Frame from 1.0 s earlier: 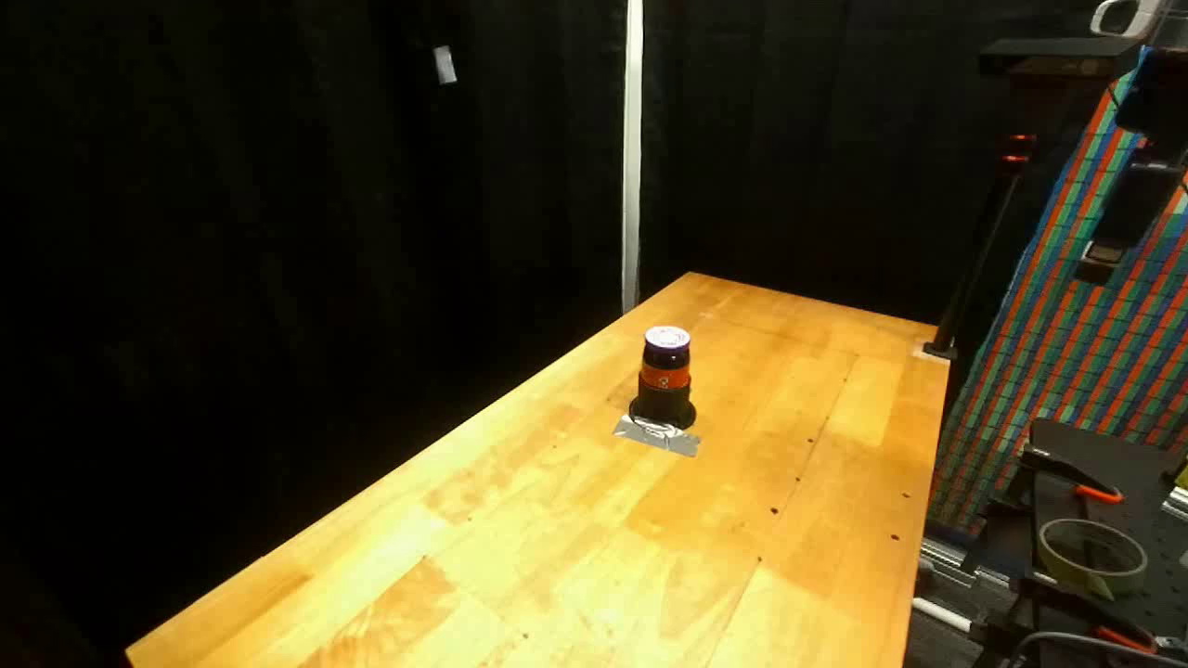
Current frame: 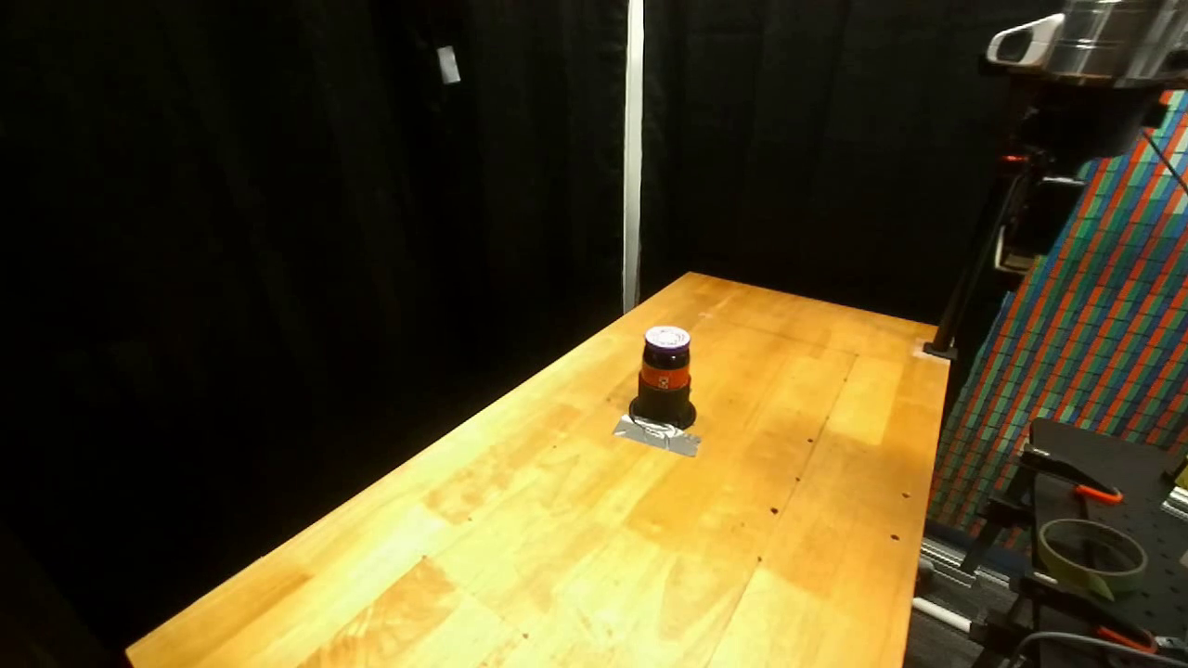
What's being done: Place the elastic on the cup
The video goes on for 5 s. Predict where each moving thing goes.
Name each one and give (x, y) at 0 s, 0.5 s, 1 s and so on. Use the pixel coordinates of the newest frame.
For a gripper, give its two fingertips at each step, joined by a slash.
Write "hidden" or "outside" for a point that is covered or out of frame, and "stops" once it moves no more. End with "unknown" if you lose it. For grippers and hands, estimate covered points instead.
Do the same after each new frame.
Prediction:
thin elastic band: (1010, 262) (864, 262) (724, 293) (669, 303) (657, 314) (652, 329) (657, 335) (663, 339) (676, 351) (681, 361) (682, 366)
gripper: (1006, 250)/(1003, 285) (860, 262)/(865, 287) (735, 290)/(720, 306) (682, 298)/(657, 317) (673, 310)/(648, 329) (666, 324)/(642, 344) (669, 340)/(646, 361) (675, 344)/(654, 365) (696, 350)/(676, 373) (711, 362)/(692, 387) (709, 373)/(699, 385)

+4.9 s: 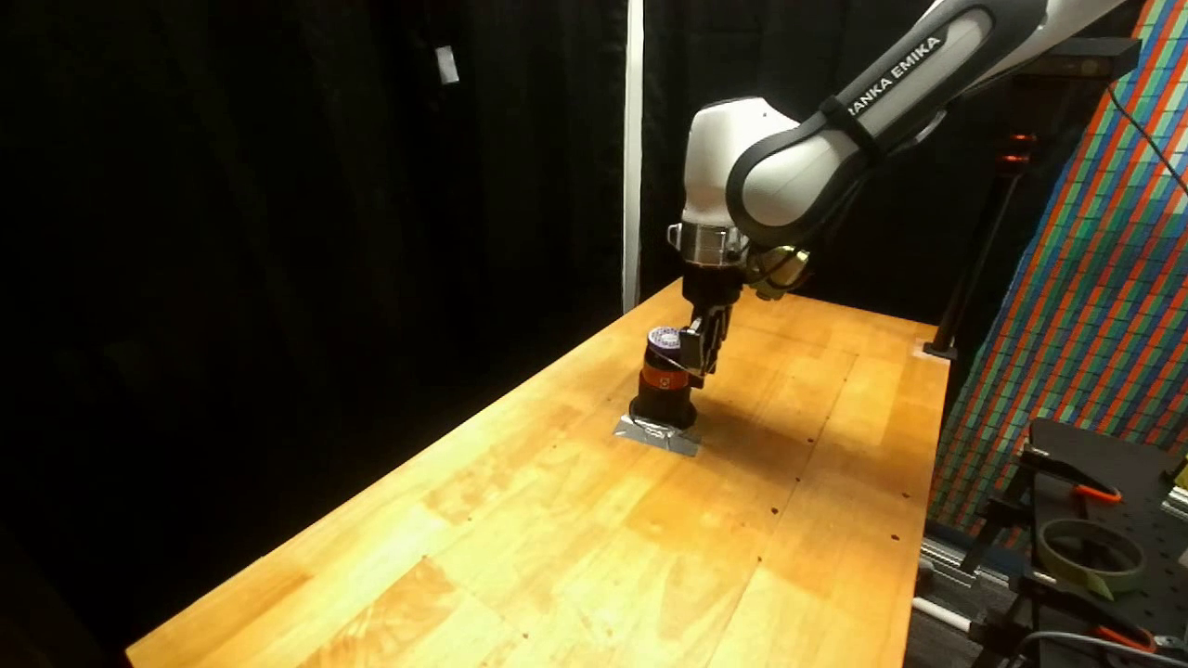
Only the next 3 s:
gripper: (708, 371)/(696, 386) (718, 382)/(715, 387) (719, 383)/(717, 390) (720, 365)/(719, 374) (717, 369)/(715, 377) (712, 355)/(709, 362) (710, 343)/(707, 349)

